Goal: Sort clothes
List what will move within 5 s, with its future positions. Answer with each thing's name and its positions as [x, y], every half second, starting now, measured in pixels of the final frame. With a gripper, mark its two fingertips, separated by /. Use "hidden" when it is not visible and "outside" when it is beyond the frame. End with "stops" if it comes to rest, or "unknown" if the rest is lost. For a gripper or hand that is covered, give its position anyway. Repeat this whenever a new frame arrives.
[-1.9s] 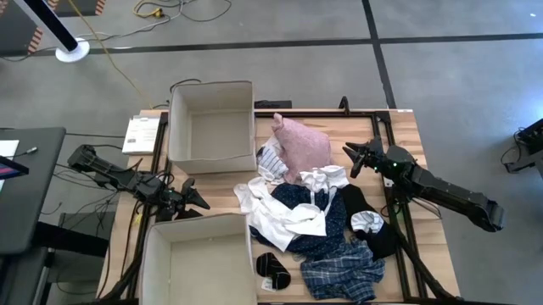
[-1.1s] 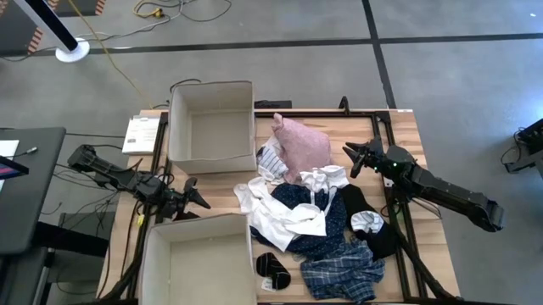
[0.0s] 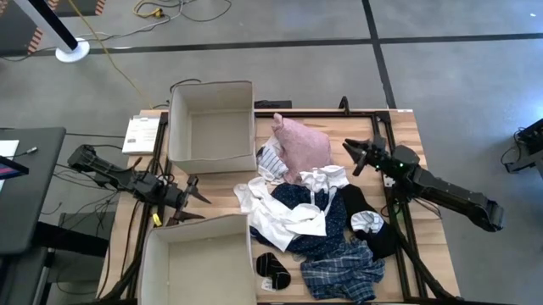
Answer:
robot's left gripper: [211, 205]/[205, 218] [212, 198]/[208, 212] [205, 186]/[202, 201] [192, 175]/[189, 192] [191, 175]/[188, 191] [200, 181]/[196, 197] [206, 187]/[201, 203] stops
robot's right gripper: [342, 144]/[345, 140] [341, 147]/[345, 138] [343, 153]/[345, 141] [350, 150]/[351, 137] [319, 142]/[323, 128] [306, 136]/[313, 125] [295, 147]/[305, 132] [296, 156]/[304, 145] [298, 153]/[300, 149] [296, 149]/[298, 145] [296, 139]/[298, 135]

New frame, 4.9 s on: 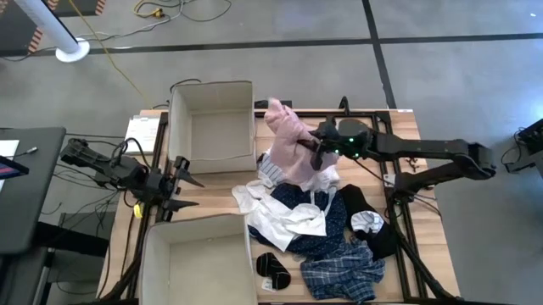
pink garment: [298, 143] [288, 147] [276, 170] [250, 180] [251, 179] [253, 162] [250, 165] [250, 171] [251, 174] [250, 177] [227, 167]
robot's left gripper: [204, 188]/[199, 204] [214, 187]/[211, 205] [228, 171]/[228, 195] [241, 171]/[242, 196] [241, 175]/[237, 205] [238, 163]/[239, 194] [243, 154]/[247, 184] [240, 155]/[242, 187] [241, 154]/[244, 184] [241, 167]/[242, 172] [209, 141]/[211, 145]
robot's right gripper: [297, 140]/[299, 136] [291, 148]/[292, 142] [280, 170]/[280, 163] [254, 185]/[254, 178] [257, 180]/[256, 173] [261, 149]/[263, 142] [247, 171]/[248, 165] [249, 184]/[249, 177] [250, 188]/[250, 181] [251, 190]/[250, 179] [255, 190]/[256, 167]

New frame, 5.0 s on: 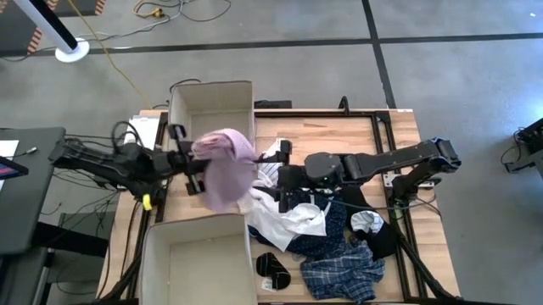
pink garment: [227, 167] [199, 118] [199, 111] [207, 124] [215, 128] stops
robot's left gripper: [209, 141]/[211, 145] [184, 102]/[187, 106] [197, 92]/[200, 95] [203, 112]/[208, 119] [197, 117]/[206, 130] [181, 129]/[185, 145] [159, 141]/[159, 159] [159, 145]/[158, 163] [156, 146]/[154, 165] [156, 147]/[152, 166] [178, 145]/[174, 163]
robot's right gripper: [255, 190]/[256, 167] [273, 196]/[273, 176] [286, 214]/[285, 193] [295, 224]/[294, 203] [300, 228]/[298, 207] [312, 217]/[312, 195] [334, 211]/[336, 188] [345, 209]/[350, 186] [353, 203]/[360, 181] [360, 184]/[366, 164] [361, 187]/[362, 168]

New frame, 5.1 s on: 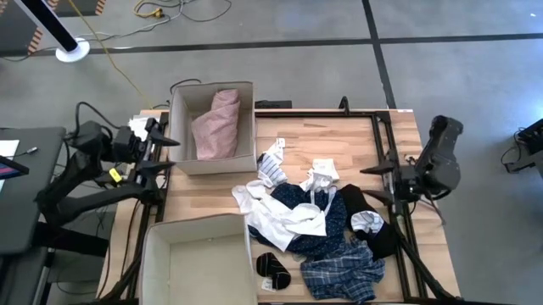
robot's left gripper: [182, 144]/[177, 163] [194, 149]/[187, 168] [204, 162]/[195, 181] [216, 181]/[206, 199] [221, 192]/[211, 210] [226, 195]/[217, 214] [240, 200]/[231, 218] [252, 201]/[244, 220] [264, 185]/[262, 205] [285, 193]/[282, 211] [276, 220]/[275, 220]
robot's right gripper: [362, 193]/[360, 173] [342, 202]/[338, 183] [311, 218]/[307, 201] [294, 233]/[290, 216] [287, 228]/[285, 218] [288, 221]/[288, 221] [282, 212]/[282, 212] [278, 199]/[278, 199] [278, 201]/[278, 201] [280, 211]/[280, 211] [283, 214]/[283, 214]

